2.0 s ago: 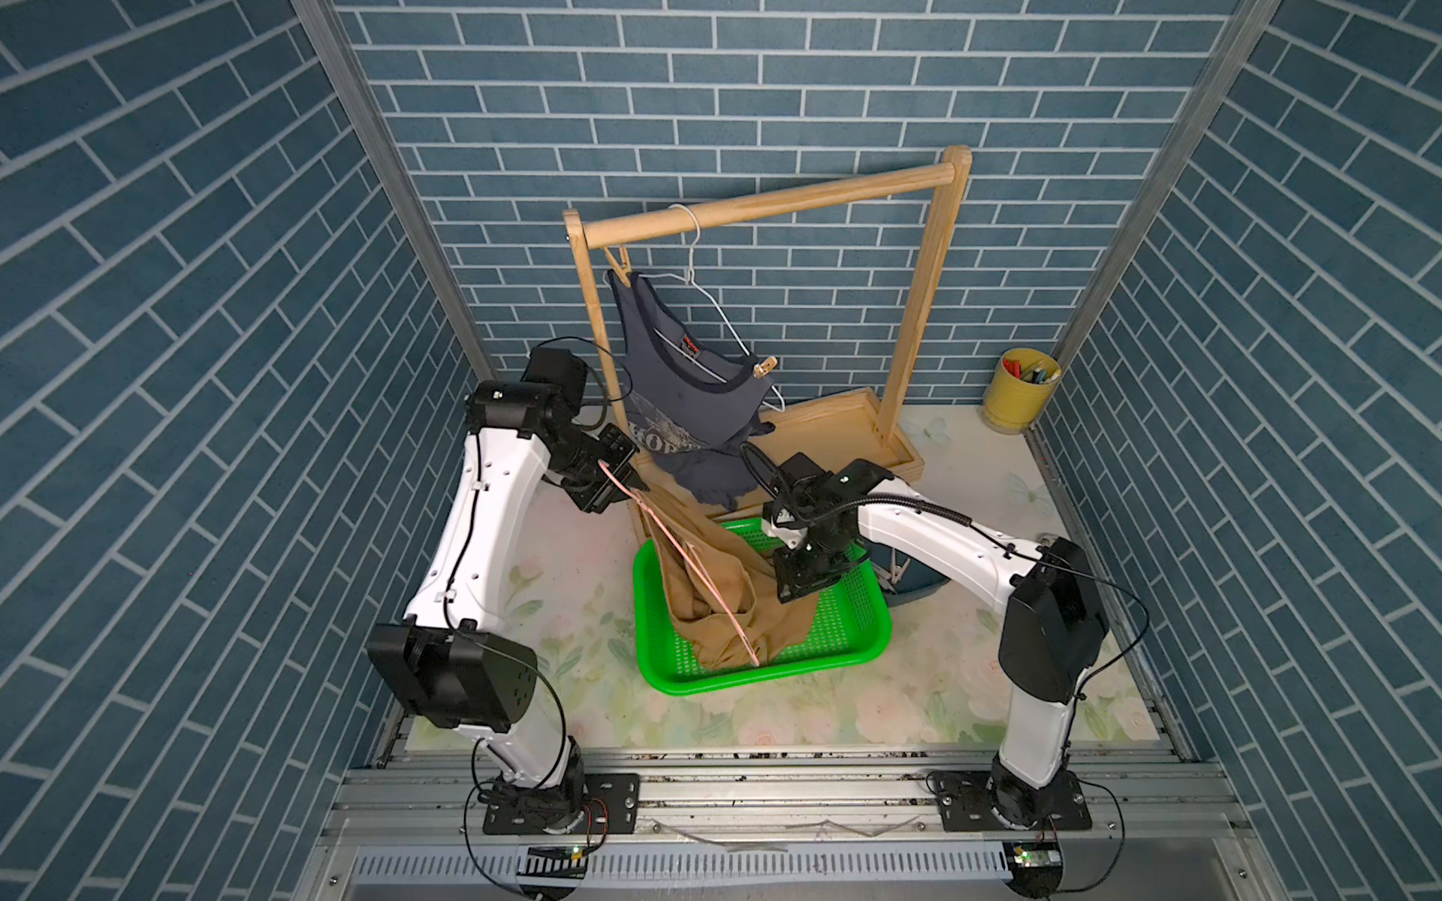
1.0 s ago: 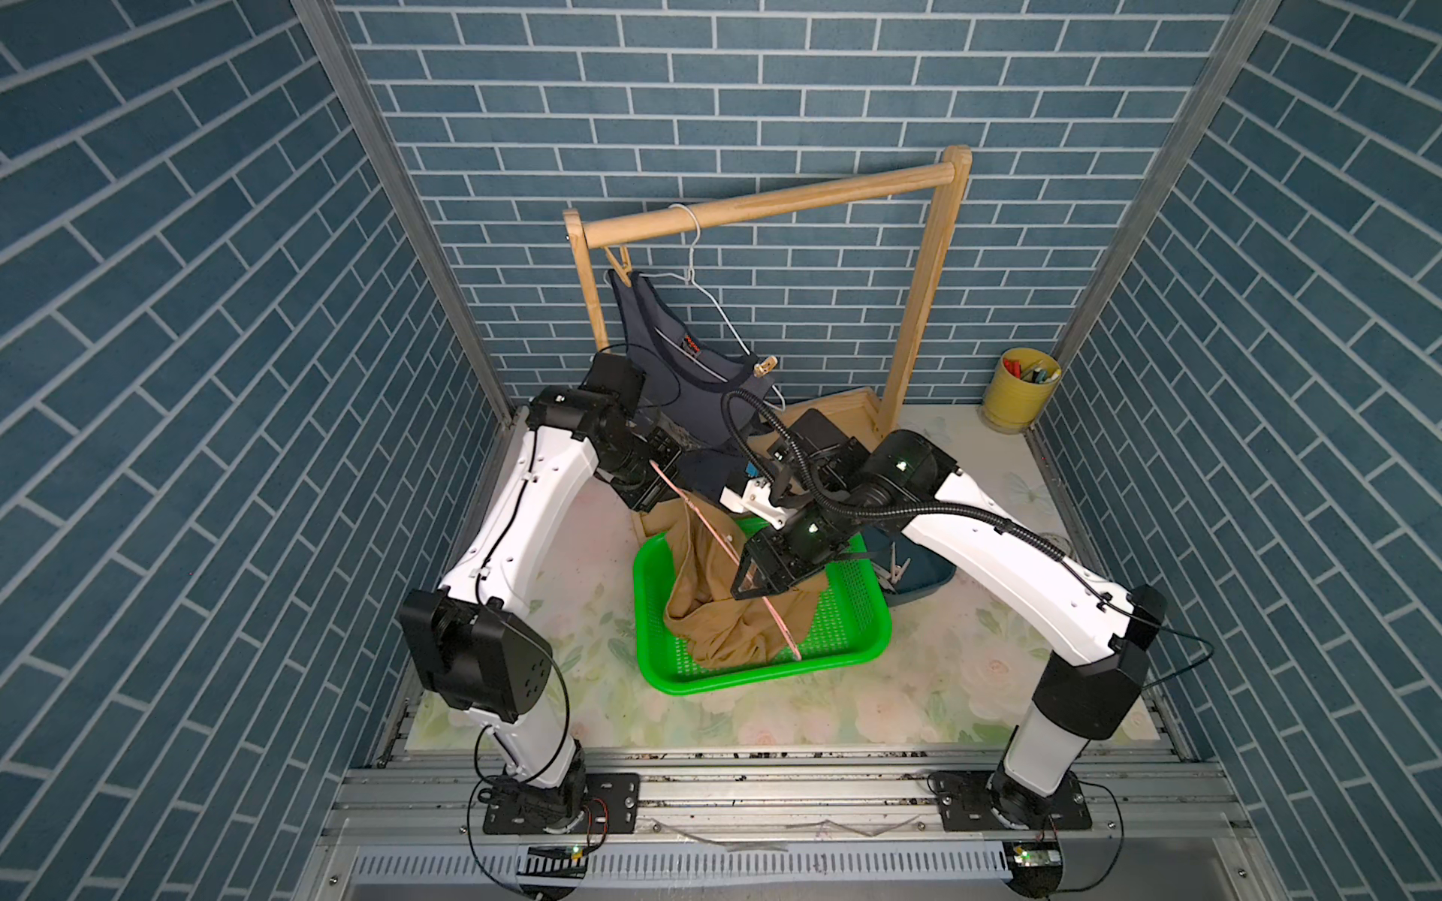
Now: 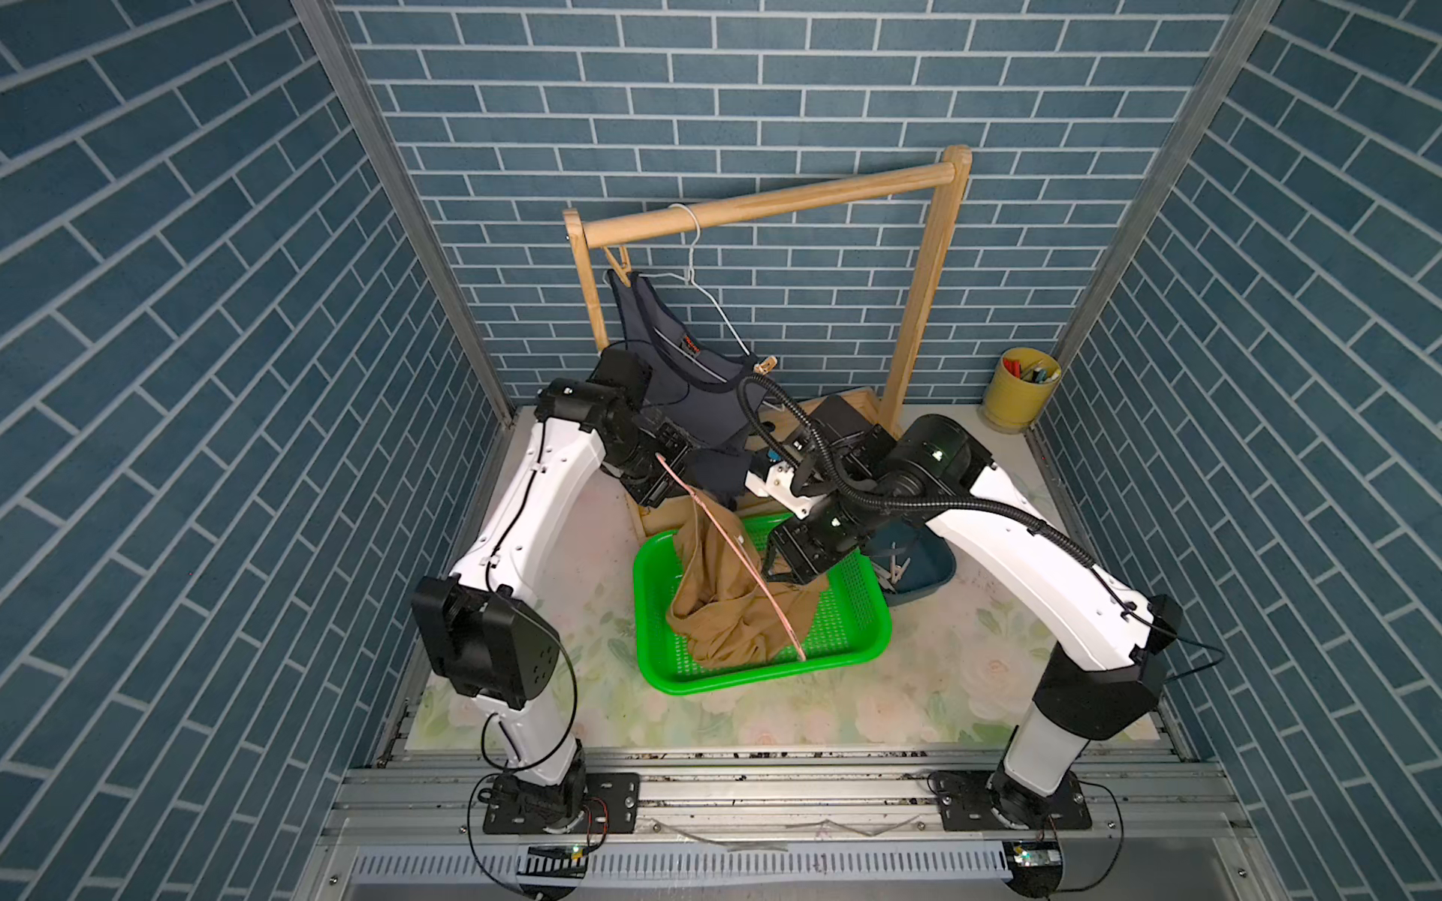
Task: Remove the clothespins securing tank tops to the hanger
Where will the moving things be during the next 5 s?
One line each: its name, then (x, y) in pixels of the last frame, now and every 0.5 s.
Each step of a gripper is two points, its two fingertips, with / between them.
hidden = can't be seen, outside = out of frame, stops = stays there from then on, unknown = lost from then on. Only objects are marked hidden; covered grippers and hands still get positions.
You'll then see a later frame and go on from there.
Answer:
pink wire hanger: (735, 554) (741, 554) (770, 588) (832, 645) (884, 664) (884, 613) (857, 564) (836, 526) (839, 527) (848, 525) (867, 519)
robot's left gripper: (699, 490)/(701, 487) (705, 491)/(707, 488) (724, 521)/(727, 518) (725, 550)/(732, 544) (692, 539)/(712, 526) (701, 535)/(742, 514) (759, 468)/(789, 424) (818, 460)/(827, 441) (826, 455)/(827, 452) (817, 452)/(818, 449) (797, 480)/(810, 453)
robot's right gripper: (767, 576)/(791, 559) (749, 584)/(765, 573) (776, 621)/(777, 620) (826, 668)/(827, 667) (908, 736)/(910, 735) (899, 629)/(901, 629) (843, 591)/(845, 591) (831, 564)/(832, 564) (833, 572)/(834, 573) (860, 622)/(866, 623) (889, 627)/(891, 627)

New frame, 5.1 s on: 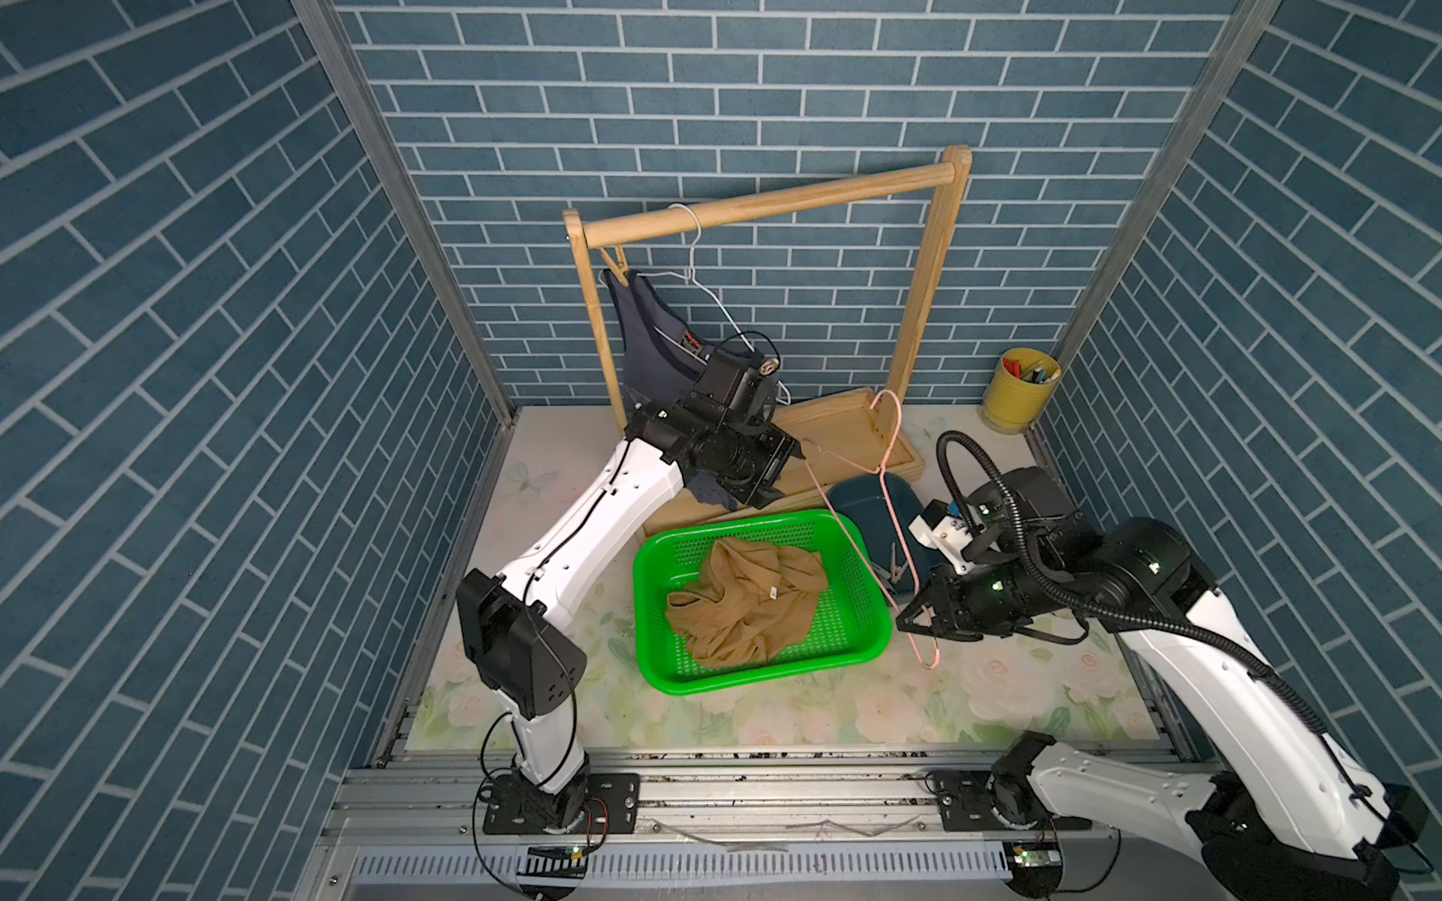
pink wire hanger: (872, 518) (906, 414) (848, 344) (830, 311) (840, 305) (850, 299) (844, 296) (835, 293) (809, 289) (829, 293) (803, 293)
navy tank top: (687, 403) (692, 408) (693, 408) (694, 408) (695, 409) (696, 410) (699, 414) (702, 418) stops
orange clothespin: (617, 266) (638, 257) (642, 257) (644, 257) (644, 258) (644, 259) (672, 257) (707, 255) (719, 255) (695, 250) (704, 268)
pale yellow clothespin: (766, 367) (730, 387) (727, 387) (726, 387) (728, 387) (730, 387) (698, 388) (657, 389) (662, 378) (700, 377) (670, 388)
robot's left gripper: (783, 491)/(803, 457) (707, 509)/(738, 469) (692, 507)/(727, 474) (688, 507)/(721, 476) (690, 507)/(722, 477) (684, 502)/(723, 471) (632, 495)/(681, 454) (607, 495)/(656, 455) (621, 435)/(665, 409) (682, 443)/(722, 424) (653, 481)/(699, 455)
robot's right gripper: (899, 624)/(901, 624) (921, 526)/(923, 526) (851, 439)/(853, 439) (811, 372)/(812, 372) (795, 372)/(795, 372) (833, 405)/(850, 413) (835, 440)/(855, 440) (762, 437)/(782, 435) (756, 453)/(777, 451) (781, 450)/(804, 448) (778, 445)/(800, 442)

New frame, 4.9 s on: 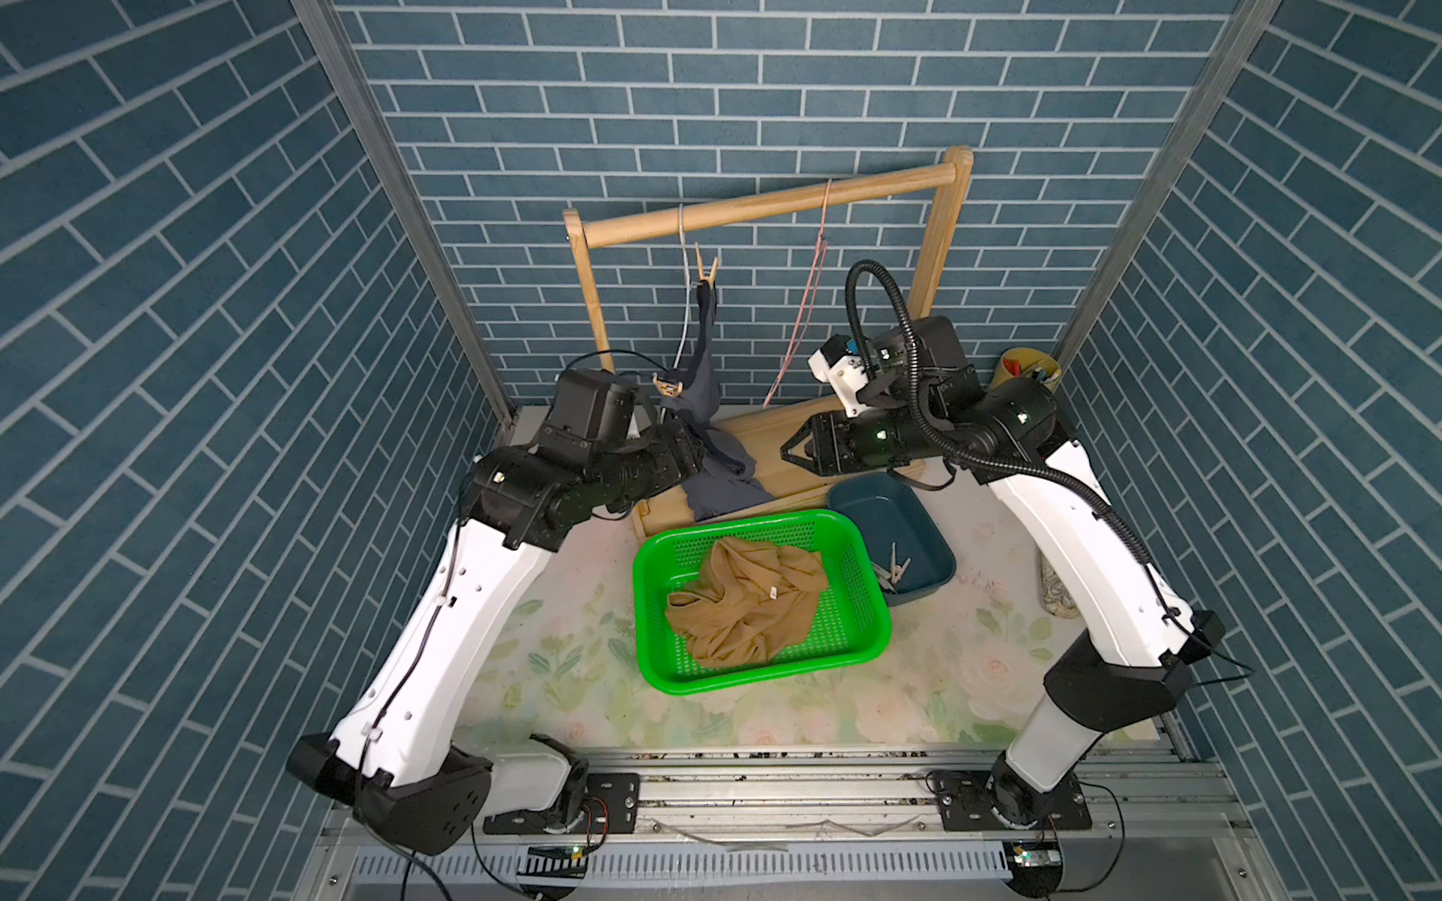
orange clothespin: (707, 268) (691, 268) (654, 269) (633, 263) (633, 250) (637, 255) (640, 260) stops
pale yellow clothespin: (669, 387) (671, 389) (712, 379) (736, 364) (730, 351) (727, 357) (725, 364) (717, 367) stops
robot's left gripper: (657, 473)/(703, 449) (630, 502)/(680, 473) (698, 480)/(744, 452) (711, 459)/(763, 424) (688, 418)/(732, 373) (696, 418)/(737, 374) (690, 430)/(732, 386) (693, 442)/(732, 396) (697, 449)/(733, 400) (703, 427)/(729, 374) (715, 420)/(737, 364)
robot's right gripper: (782, 454)/(804, 451) (771, 459)/(792, 456) (709, 418)/(733, 416) (738, 398)/(760, 398) (765, 421)/(789, 420) (765, 401)/(789, 400) (741, 398)/(764, 396) (725, 405)/(738, 404) (717, 417)/(718, 417) (727, 422)/(729, 421) (728, 423)/(729, 422)

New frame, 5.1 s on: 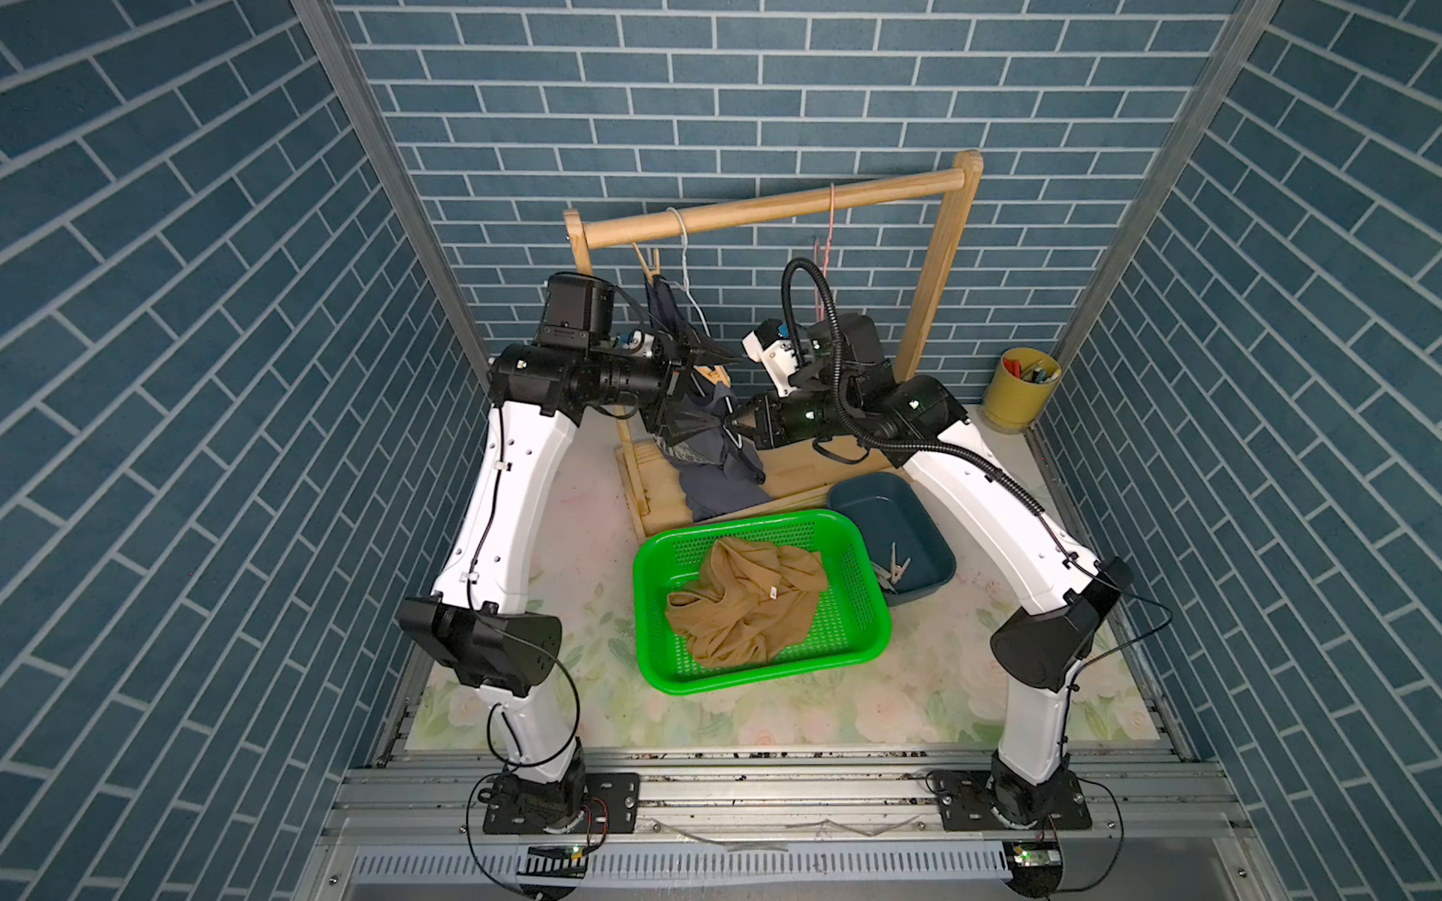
white wire hanger: (694, 331) (701, 329) (701, 332) (693, 341) (683, 352) stops
orange clothespin: (649, 266) (660, 264) (662, 264) (652, 271) (626, 286) (623, 295) (629, 292) stops
pale yellow clothespin: (714, 374) (717, 369) (716, 375) (708, 387) (704, 398) (709, 404) (707, 411) (704, 417) stops
robot's left gripper: (718, 418)/(740, 358) (727, 413)/(745, 348) (731, 417)/(747, 350) (724, 446)/(742, 377) (725, 448)/(743, 378) (704, 459)/(734, 398) (681, 480)/(730, 443) (670, 464)/(729, 456) (672, 468)/(730, 465) (681, 473)/(738, 468) (682, 477)/(739, 471)
robot's right gripper: (728, 423)/(729, 423) (730, 423)/(731, 423) (732, 425)/(733, 425) (723, 444)/(724, 444) (719, 451)/(720, 451) (737, 458)/(739, 458) (738, 465)/(753, 460) (756, 417)/(781, 409) (711, 412)/(738, 403) (699, 414)/(721, 406) (707, 423)/(729, 414)

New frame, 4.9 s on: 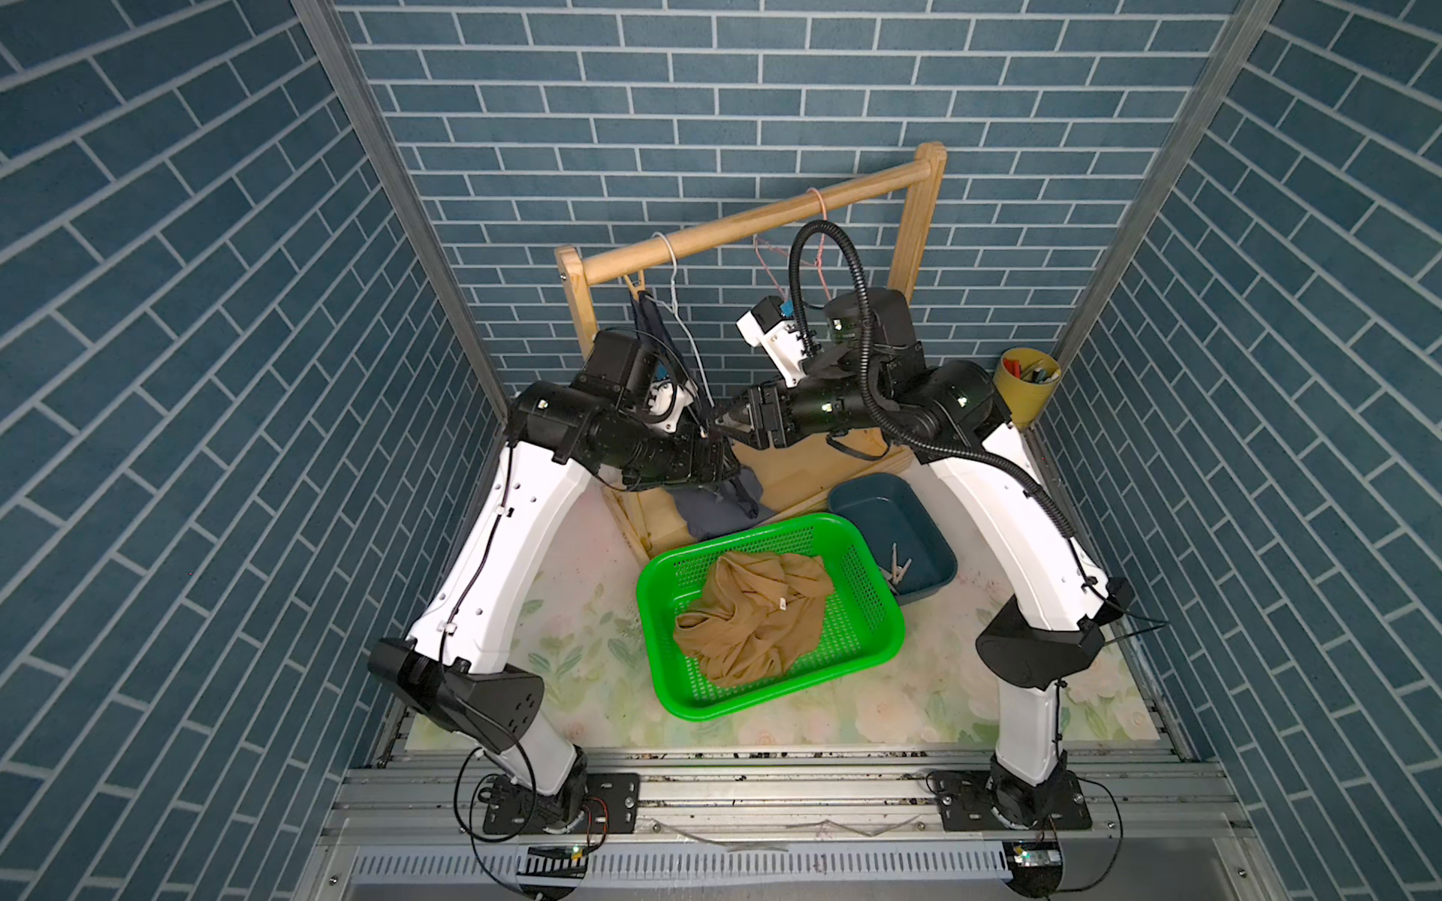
white wire hanger: (683, 360) (683, 360) (683, 360) (683, 360) (684, 360) (687, 360) (687, 360) (696, 354) (706, 351) (725, 358) (732, 332)
navy tank top: (699, 441) (699, 441) (699, 441) (699, 441) (699, 441) (699, 441) (697, 441) (698, 438) (702, 437) (728, 446) (734, 432)
orange clothespin: (633, 286) (635, 286) (637, 288) (630, 290) (627, 291) (625, 291) (624, 291) (638, 286) (647, 291) (660, 322) (665, 296)
pale yellow clothespin: (712, 421) (714, 421) (714, 423) (721, 423) (732, 420) (733, 421) (734, 421) (745, 409) (760, 402) (791, 387) (805, 362)
robot's left gripper: (682, 476)/(739, 470) (684, 478)/(740, 470) (685, 482)/(742, 473) (686, 484)/(742, 475) (685, 486)/(742, 476) (670, 453)/(730, 441) (599, 466)/(660, 440) (599, 473)/(659, 446) (595, 461)/(655, 433) (577, 442)/(639, 415) (576, 409)/(633, 385)
robot's right gripper: (707, 424)/(728, 415) (704, 426)/(723, 417) (707, 406)/(712, 405) (698, 420)/(716, 411) (706, 422)/(728, 411) (766, 408)/(794, 399) (743, 446)/(769, 437) (735, 439)/(740, 437) (744, 433)/(746, 432) (776, 423)/(778, 422) (784, 412)/(786, 411)

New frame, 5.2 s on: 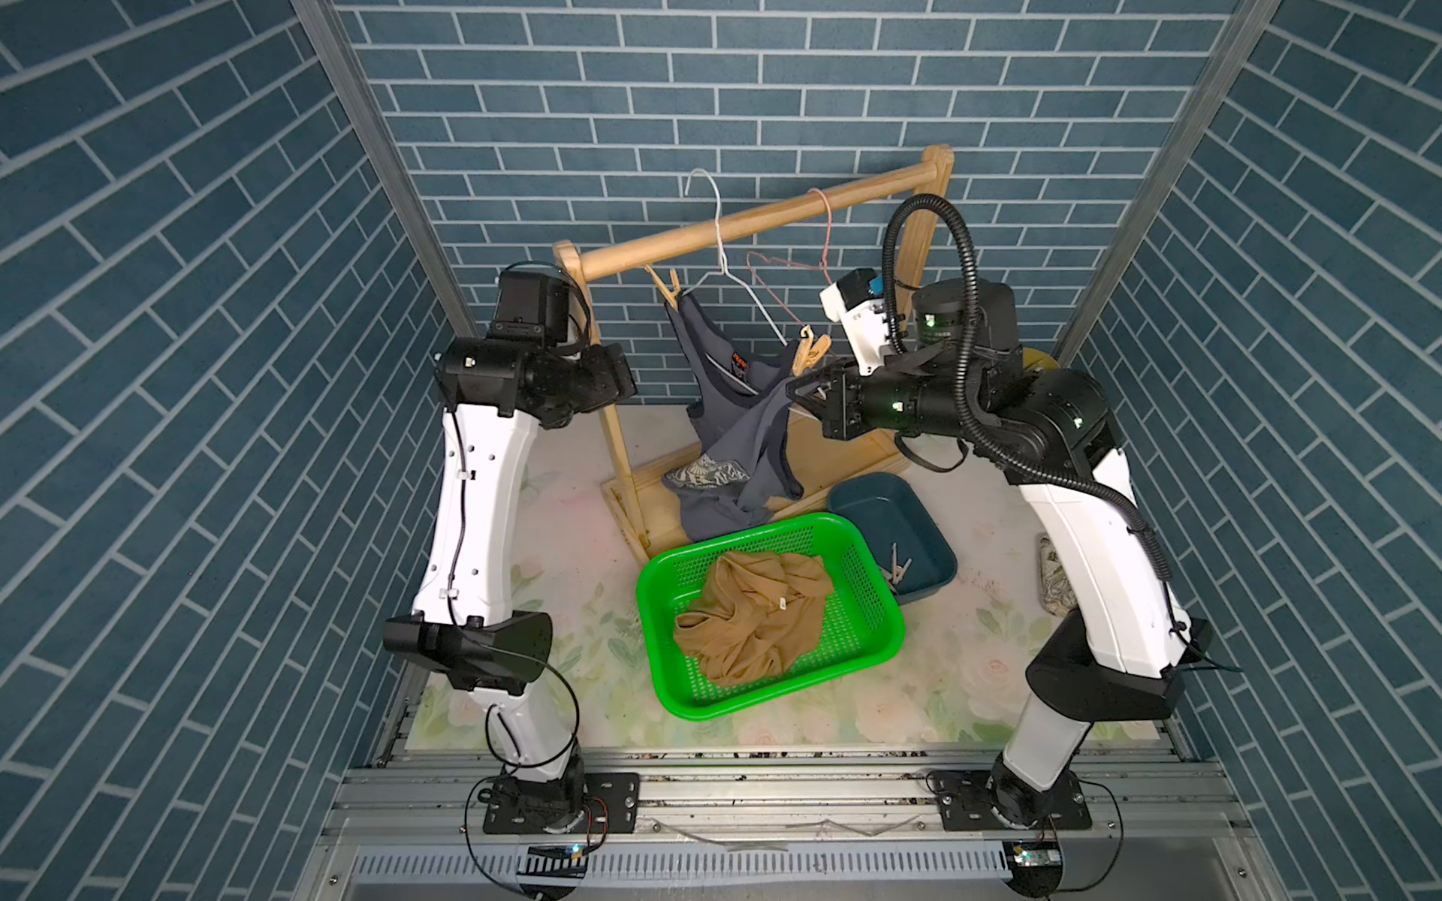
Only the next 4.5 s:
pink wire hanger: (813, 291) (802, 284) (791, 277) stops
brown tank top: (753, 617) (753, 617) (753, 617) (753, 617) (753, 617) (753, 617) (750, 606) (740, 581) (730, 568) (725, 568)
white wire hanger: (735, 322) (747, 315) (759, 309) (792, 301) (829, 300) (850, 315) (807, 351) (807, 358) (819, 336) (820, 320)
navy tank top: (737, 426) (738, 419) (739, 412) (762, 410) (778, 414) (800, 437) (777, 462) (773, 454) (780, 440) (784, 430)
orange clothespin: (667, 286) (668, 278) (669, 270) (677, 242) (680, 214) (694, 230) (682, 292) (685, 300) (680, 269) (671, 248)
pale yellow clothespin: (811, 351) (827, 350) (843, 349) (905, 347) (980, 353) (1005, 374) (939, 391) (941, 397) (968, 381) (980, 372)
green plastic basket: (768, 615) (768, 615) (768, 615) (768, 615) (768, 615) (768, 615) (765, 602) (754, 575) (743, 562) (739, 561)
robot's left gripper: (577, 401)/(630, 380) (555, 366)/(603, 345) (544, 332)/(589, 311) (541, 352)/(590, 322) (575, 565)/(621, 529) (622, 647)/(663, 612) (655, 633)/(665, 624) (654, 589)/(660, 585) (618, 570)/(640, 561) (598, 554)/(650, 529)
robot's right gripper: (787, 391)/(789, 390) (787, 385)/(788, 385) (814, 390)/(815, 389) (871, 392)/(872, 392) (916, 402)/(916, 402) (931, 423)/(932, 423) (886, 442)/(887, 442) (894, 453)/(895, 452) (924, 402)/(924, 402) (902, 444)/(902, 444)

